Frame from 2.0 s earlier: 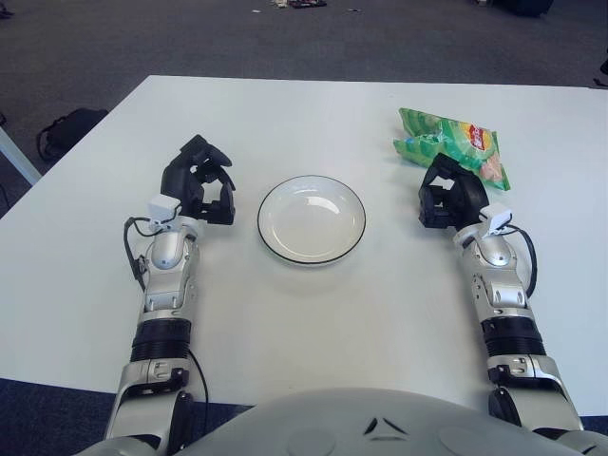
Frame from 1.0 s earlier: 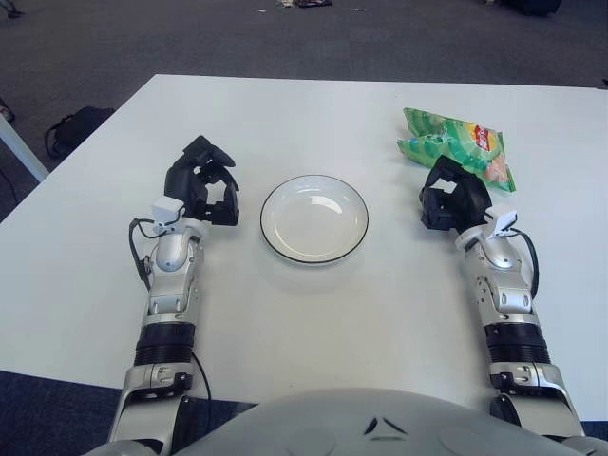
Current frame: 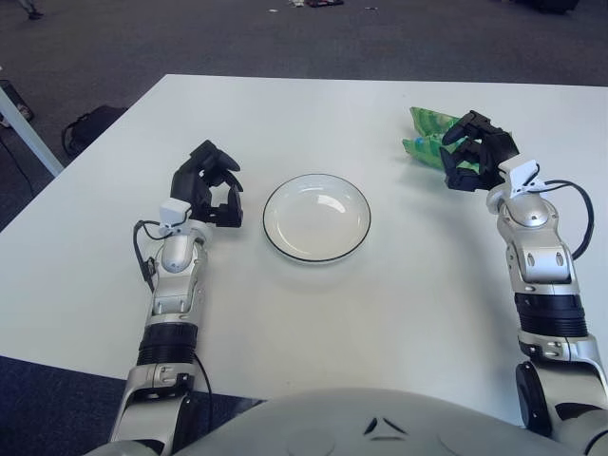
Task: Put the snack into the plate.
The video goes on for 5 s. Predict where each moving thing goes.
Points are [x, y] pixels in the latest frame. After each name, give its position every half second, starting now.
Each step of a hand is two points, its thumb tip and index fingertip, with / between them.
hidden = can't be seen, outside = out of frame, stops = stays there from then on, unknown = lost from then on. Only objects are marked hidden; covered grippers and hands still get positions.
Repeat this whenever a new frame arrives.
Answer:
left robot hand: [234, 187]/[239, 169] [234, 188]/[239, 170] [234, 188]/[238, 171] [231, 185]/[236, 170] [228, 182]/[234, 170] [225, 180]/[232, 169] [223, 179]/[230, 169] stops
right robot hand: [443, 149]/[443, 142] [444, 149]/[448, 124] [446, 148]/[453, 107] [448, 145]/[457, 100] [450, 141]/[460, 93] [449, 142]/[461, 94] [445, 150]/[456, 105] [441, 158]/[450, 117] [439, 162]/[449, 122] [441, 158]/[452, 119] [443, 154]/[456, 116]

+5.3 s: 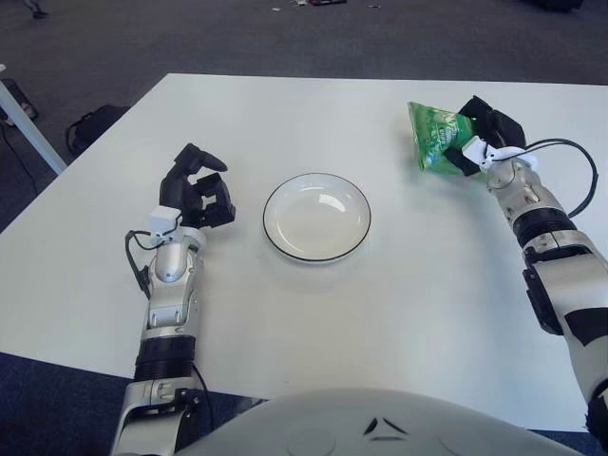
green chip bag: [457, 141] [423, 116] [376, 111] [334, 131] [322, 169] [325, 190] [330, 201] [330, 199] stops
left robot hand: [219, 178]/[226, 169] [221, 177]/[228, 168] [220, 177]/[227, 168] [222, 176]/[229, 167] [225, 174]/[231, 164] [228, 174]/[233, 162] stops
right robot hand: [445, 152]/[458, 114] [418, 129]/[425, 84] [381, 126]/[376, 75] [353, 145]/[334, 95] [348, 178]/[318, 136] [353, 200]/[317, 163] [361, 214]/[318, 177] [372, 206]/[319, 156] [384, 198]/[320, 135] [402, 186]/[327, 113] [430, 162]/[359, 92]

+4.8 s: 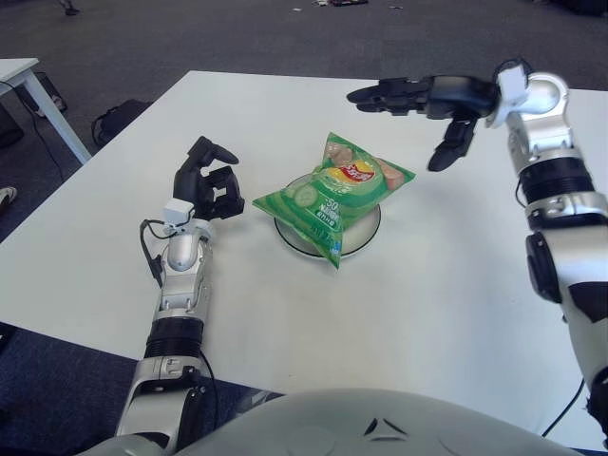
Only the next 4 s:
right robot hand: [429, 169]/[347, 97] [430, 152]/[376, 85] [402, 148]/[392, 104] [400, 143]/[411, 118] [409, 159]/[425, 140] [419, 173]/[431, 156] [424, 170]/[431, 158] [421, 172]/[429, 161] [419, 174]/[427, 163]

